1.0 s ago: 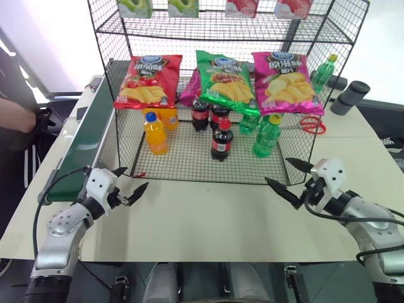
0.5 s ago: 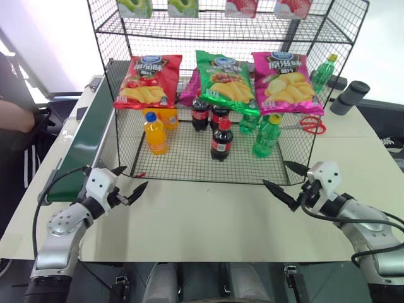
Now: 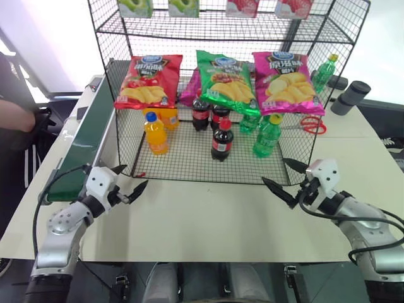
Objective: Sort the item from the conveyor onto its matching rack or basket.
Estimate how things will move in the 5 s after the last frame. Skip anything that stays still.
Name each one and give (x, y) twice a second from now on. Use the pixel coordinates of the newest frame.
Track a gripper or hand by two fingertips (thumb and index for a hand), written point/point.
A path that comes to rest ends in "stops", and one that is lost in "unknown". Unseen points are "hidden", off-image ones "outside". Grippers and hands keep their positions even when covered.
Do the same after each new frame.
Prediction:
cola bottle with red cap: (222, 140) (222, 140) (222, 140) (218, 142) (213, 143) (86, 116) (68, 54) (102, 49) (101, 63) (92, 78) (82, 94)
left gripper: (127, 165)/(148, 179) (128, 162)/(150, 176) (127, 168)/(149, 182) (126, 169)/(148, 183) (124, 170)/(146, 183) (125, 169)/(147, 182) (104, 160)/(130, 170) (62, 156)/(94, 158) (60, 153)/(91, 152) (53, 156)/(85, 153) (48, 158)/(81, 153)
right gripper: (282, 158)/(261, 177) (279, 158)/(259, 176) (278, 160)/(258, 178) (277, 160)/(257, 178) (276, 160)/(256, 178) (277, 160)/(257, 177) (271, 152)/(251, 170) (252, 147)/(233, 166) (237, 152)/(220, 173) (233, 152)/(216, 174) (231, 153)/(214, 174)
human hand: outside outside (90, 109)/(100, 117) (169, 123)/(180, 130) (209, 126)/(220, 129) (54, 79)/(71, 85) (51, 30)/(65, 34) (89, 27)/(99, 24) (88, 18)/(96, 24) outside outside

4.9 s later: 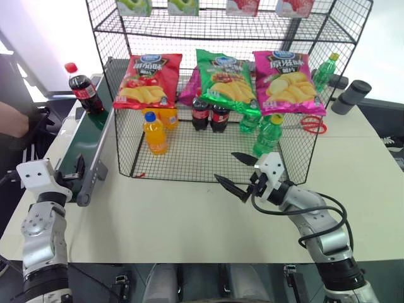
cola bottle with red cap: (85, 90) (72, 112) (59, 138) (52, 149) (107, 147) (177, 153) (203, 161) (211, 157) (221, 143) (220, 139) (217, 138)
left gripper: (48, 158)/(81, 153) (48, 156)/(80, 152) (50, 155)/(79, 151) (47, 155)/(75, 151) (98, 152)/(126, 159) (168, 154)/(186, 175) (195, 158)/(207, 184) (184, 155)/(202, 181) (155, 154)/(175, 170) stops
right gripper: (231, 153)/(214, 174) (231, 153)/(214, 175) (230, 153)/(213, 175) (229, 153)/(212, 175) (219, 150)/(203, 174) (209, 148)/(195, 174) (207, 148)/(193, 172) (213, 146)/(197, 162) (225, 137)/(209, 143) (237, 139)/(220, 147) (249, 143)/(230, 156)

